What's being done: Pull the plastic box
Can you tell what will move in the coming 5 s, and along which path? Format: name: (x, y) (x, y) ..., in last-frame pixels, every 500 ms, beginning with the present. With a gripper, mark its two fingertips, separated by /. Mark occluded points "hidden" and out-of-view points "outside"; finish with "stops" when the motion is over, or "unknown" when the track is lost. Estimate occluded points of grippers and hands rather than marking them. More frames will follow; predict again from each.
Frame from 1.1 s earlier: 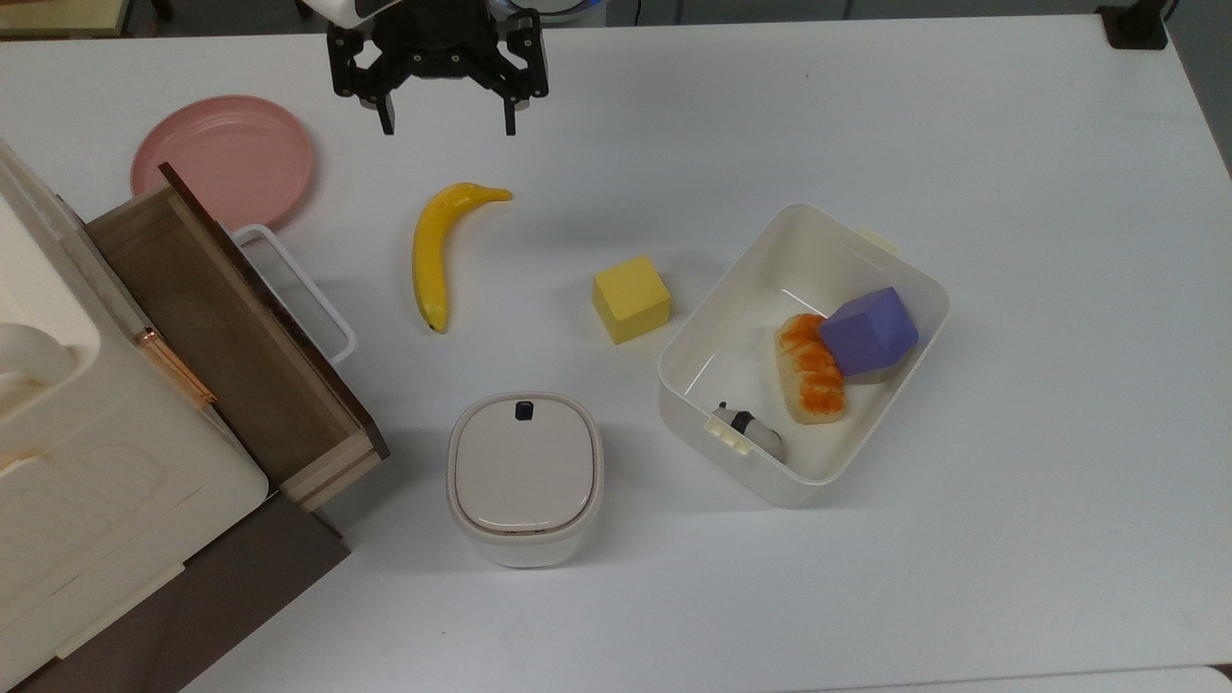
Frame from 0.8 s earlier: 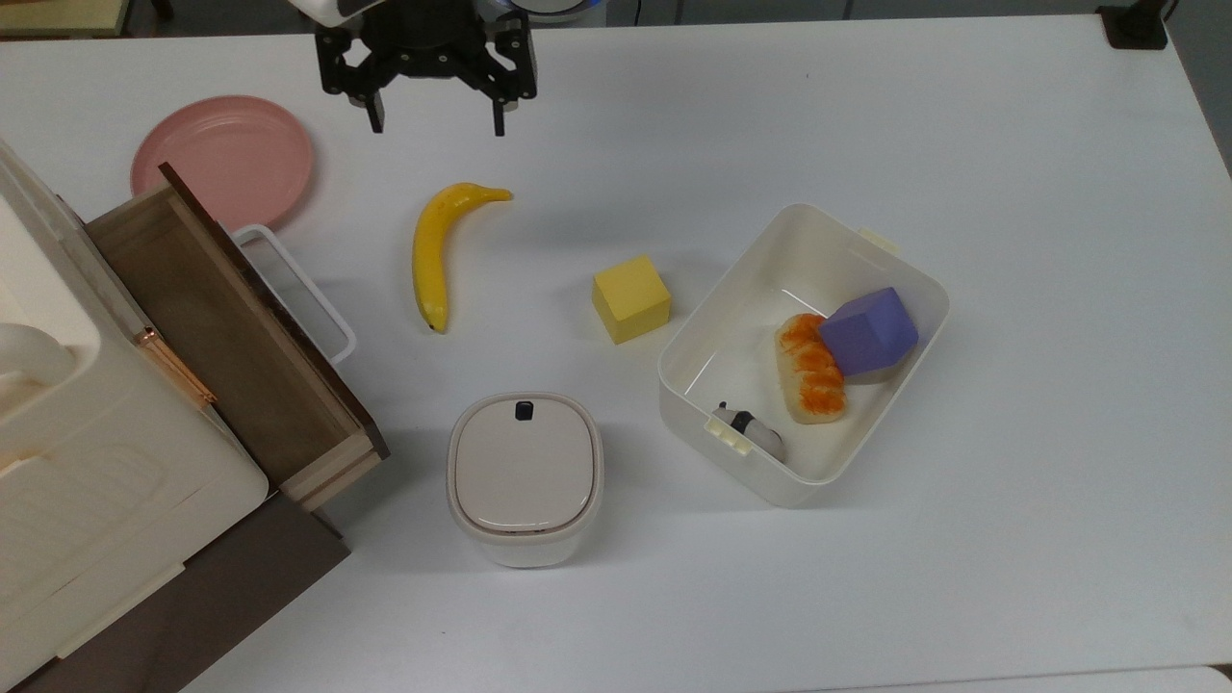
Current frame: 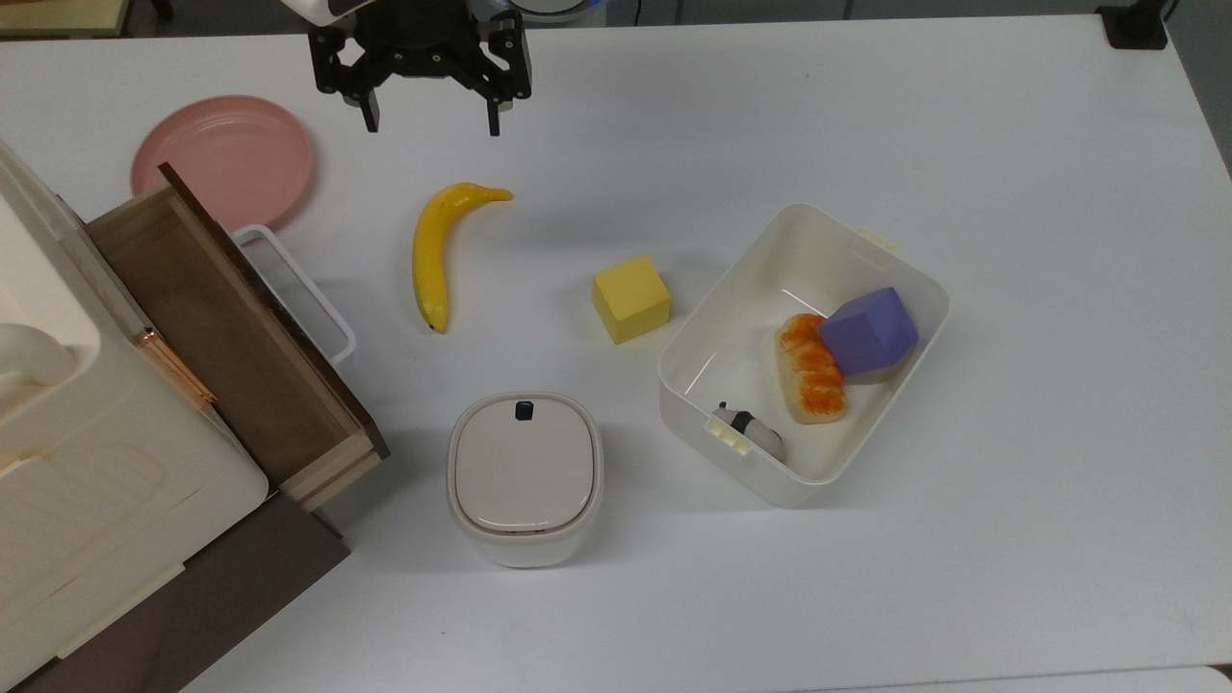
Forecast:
translucent white plastic box: (803, 354) (803, 354) (803, 354) (803, 354) (803, 354) (803, 354) (803, 354) (801, 353) (783, 343) (747, 321) (745, 321)
purple block: (868, 331) (868, 331) (868, 331) (868, 331) (868, 331) (868, 331) (868, 331) (867, 330) (852, 320) (818, 298) (816, 298)
toy bread loaf: (810, 368) (810, 368) (810, 368) (810, 368) (810, 368) (810, 368) (810, 368) (809, 367) (794, 357) (762, 337) (762, 337)
small grey and black toy: (751, 433) (751, 433) (751, 433) (751, 433) (751, 433) (751, 433) (751, 433) (749, 432) (735, 423) (704, 402) (703, 400)
gripper: (380, 123)/(489, 127) (383, 125)/(492, 129) (385, 125)/(494, 129) (410, 148)/(517, 148) (556, 260)/(650, 231) (654, 300)/(721, 246) (727, 345)/(782, 287) (738, 351)/(787, 293) (696, 331)/(745, 273) (658, 301)/(707, 240) (640, 257)/(715, 208)

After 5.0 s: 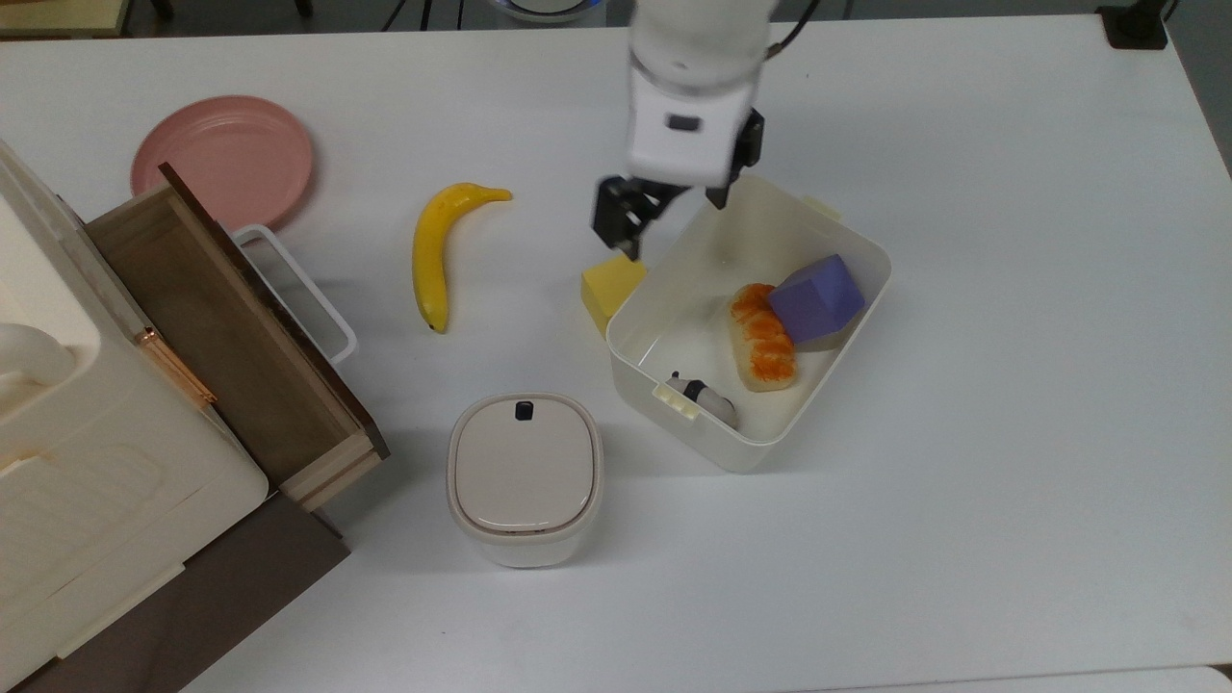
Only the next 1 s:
gripper: (638, 256)/(714, 207) (432, 176)/(541, 168) (407, 149)/(516, 153)

